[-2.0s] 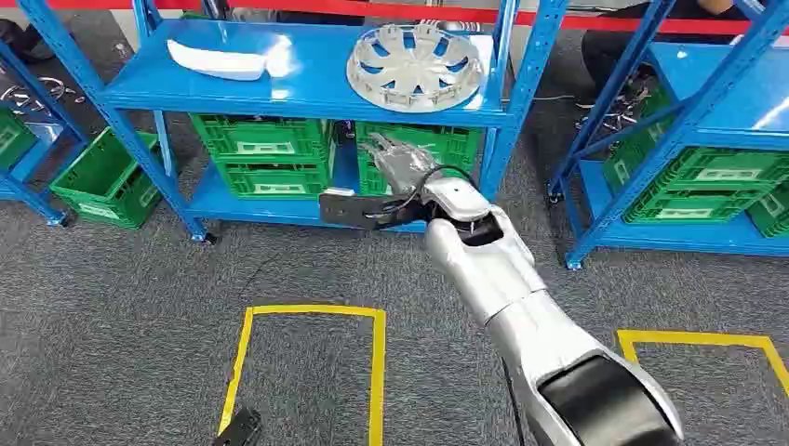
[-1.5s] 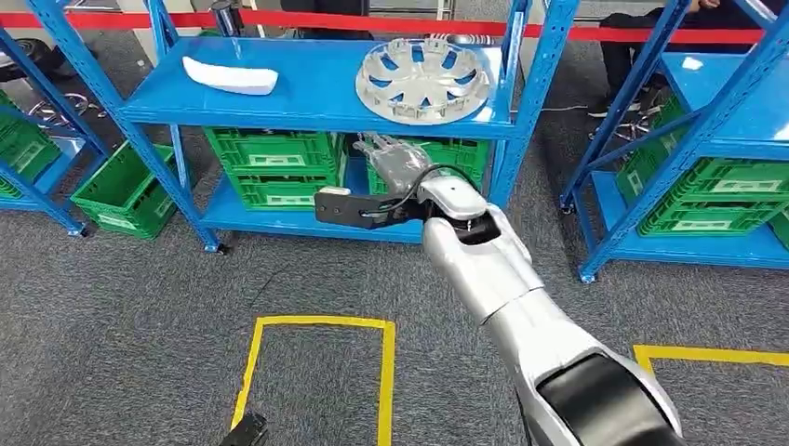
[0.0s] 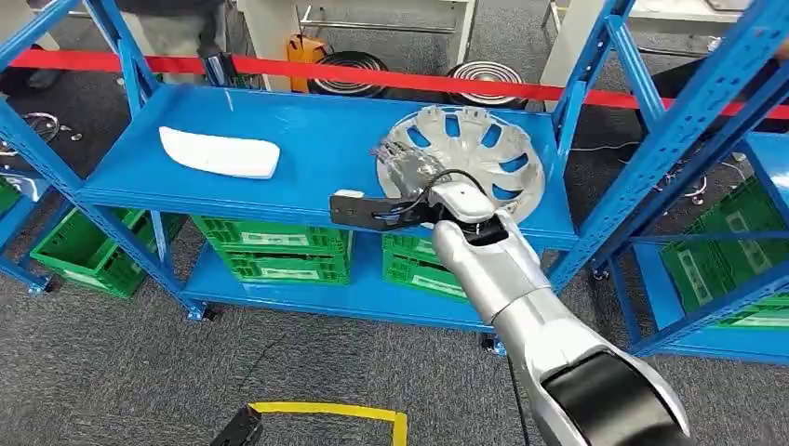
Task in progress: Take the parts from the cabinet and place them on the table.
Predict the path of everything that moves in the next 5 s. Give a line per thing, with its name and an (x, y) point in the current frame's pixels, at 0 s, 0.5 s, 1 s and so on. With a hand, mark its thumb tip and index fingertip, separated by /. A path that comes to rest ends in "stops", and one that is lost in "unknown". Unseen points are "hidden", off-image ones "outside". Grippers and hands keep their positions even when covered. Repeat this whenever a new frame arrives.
silver plastic hubcap: (461, 166) (461, 174) (461, 174) (461, 177) (462, 183) (470, 202) (436, 212) (343, 212) (306, 225) (320, 246) (335, 236)
right robot hand: (386, 169)/(374, 152) (392, 171)/(381, 153) (423, 203)/(420, 181) (430, 230)/(434, 210) (432, 235)/(432, 216) (430, 249)/(423, 229) (418, 255)/(411, 231) (390, 250)/(386, 216) (419, 281)/(404, 251) (417, 333)/(392, 293) (422, 331)/(398, 290)

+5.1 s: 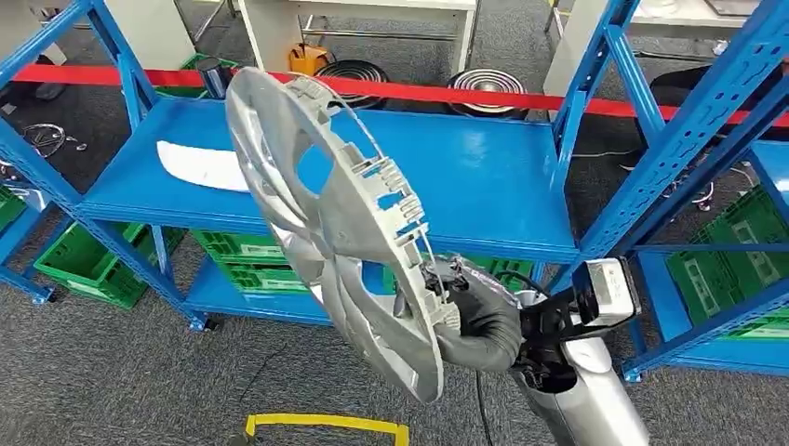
silver plastic hubcap: (338, 234) (353, 238) (351, 241) (351, 243) (351, 244) (349, 243) (346, 243) stops
right robot hand: (423, 330)/(399, 290) (427, 335)/(402, 296) (427, 339)/(403, 301) (425, 338)/(402, 300) (424, 337)/(400, 299) (422, 337)/(399, 299) (420, 336)/(397, 299) (420, 337)/(396, 300) (420, 338)/(396, 301) (419, 340)/(394, 304) (416, 343)/(391, 307)

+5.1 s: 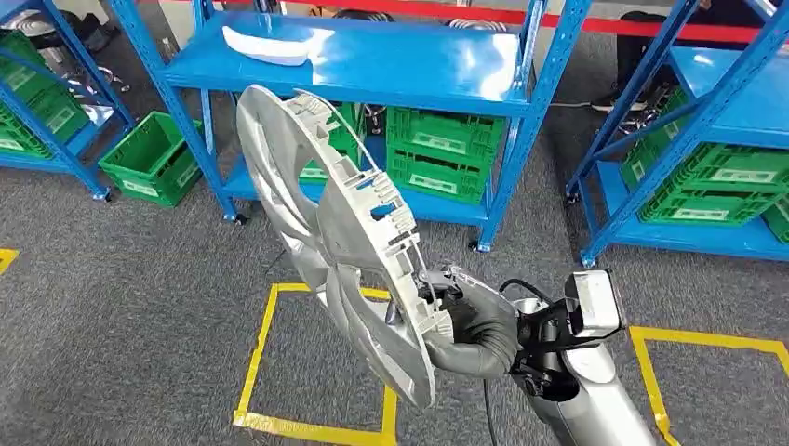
silver plastic hubcap: (340, 244) (349, 245) (352, 249) (360, 256) (361, 256) (366, 255) (364, 257) (367, 260) stops
right robot hand: (415, 344)/(391, 308) (417, 344)/(393, 308) (419, 347)/(396, 312) (425, 354)/(402, 317) (428, 355)/(406, 318) (433, 354)/(410, 318) stops

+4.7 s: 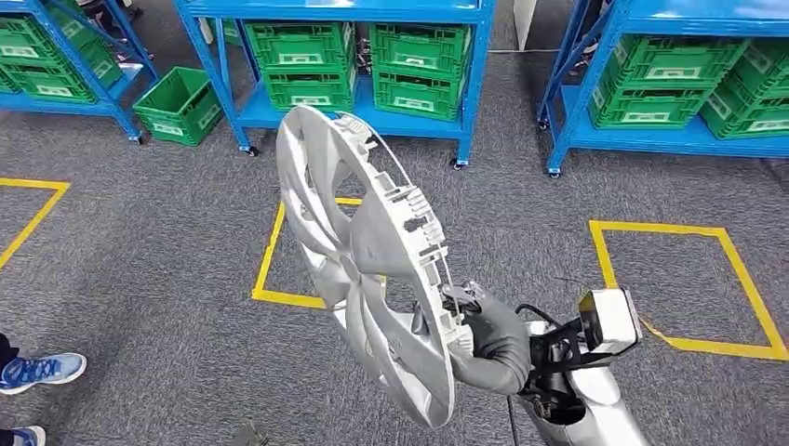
silver plastic hubcap: (369, 264) (366, 264) (361, 264) (355, 264) (359, 262) (357, 263) (357, 267) (357, 276) (368, 278) (376, 278) (407, 279)
right robot hand: (440, 359)/(417, 322) (434, 358)/(411, 322) (429, 358)/(405, 323) (427, 361)/(402, 325) (424, 360)/(400, 325) (423, 364)/(399, 327) (422, 367)/(399, 331) (422, 372)/(399, 337) (433, 373)/(411, 335) (449, 376)/(427, 336) (469, 374)/(449, 332)
human hand: outside outside outside outside (31, 154)/(44, 158) (111, 114)/(123, 121) (182, 89)/(193, 95) (261, 69)/(268, 75) (353, 66)/(360, 71) (451, 68)/(460, 73) (505, 79)/(514, 87)

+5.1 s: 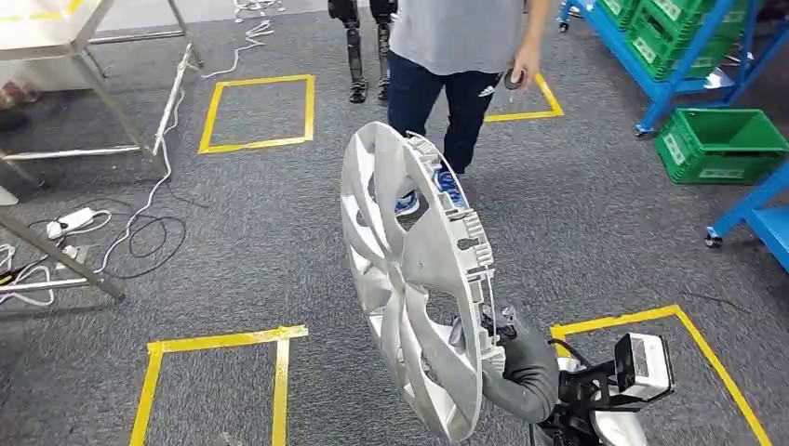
silver plastic hubcap: (414, 280) (435, 274) (444, 271) (459, 265) (481, 254) (511, 242) (552, 226) (560, 222) (569, 219) (582, 210) (615, 199)
right robot hand: (473, 373)/(454, 331) (496, 373)/(476, 329) (500, 367)/(480, 324) (509, 358)/(490, 315) (525, 344)/(508, 302) (547, 332)/(535, 289) (579, 316)/(569, 273) (588, 312)/(579, 269) (597, 309)/(589, 264) (609, 302)/(601, 257) (634, 295)/(630, 251)
human hand: (514, 81)/(523, 90) (600, 108)/(605, 120) (673, 140)/(675, 153) (716, 159)/(718, 174) outside outside outside outside outside outside outside

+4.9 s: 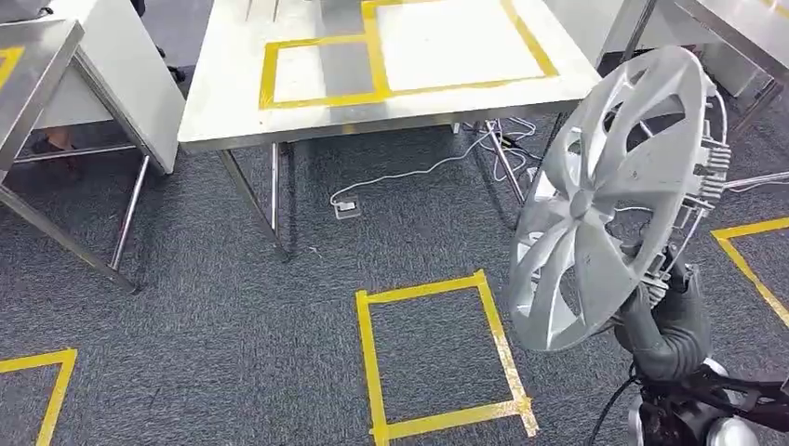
silver plastic hubcap: (614, 200) (621, 195) (634, 187) (635, 187) (630, 187) (631, 189) (631, 192) (625, 190) (619, 193) (618, 193) (623, 170)
right robot hand: (632, 296)/(629, 251) (639, 291)/(634, 248) (646, 288)/(643, 244) (647, 286)/(644, 242) (644, 284)/(640, 239) (645, 286)/(641, 241) (647, 288)/(642, 244) (641, 286)/(636, 241) (637, 290)/(631, 244) (632, 282)/(626, 238) (583, 238)/(609, 207)

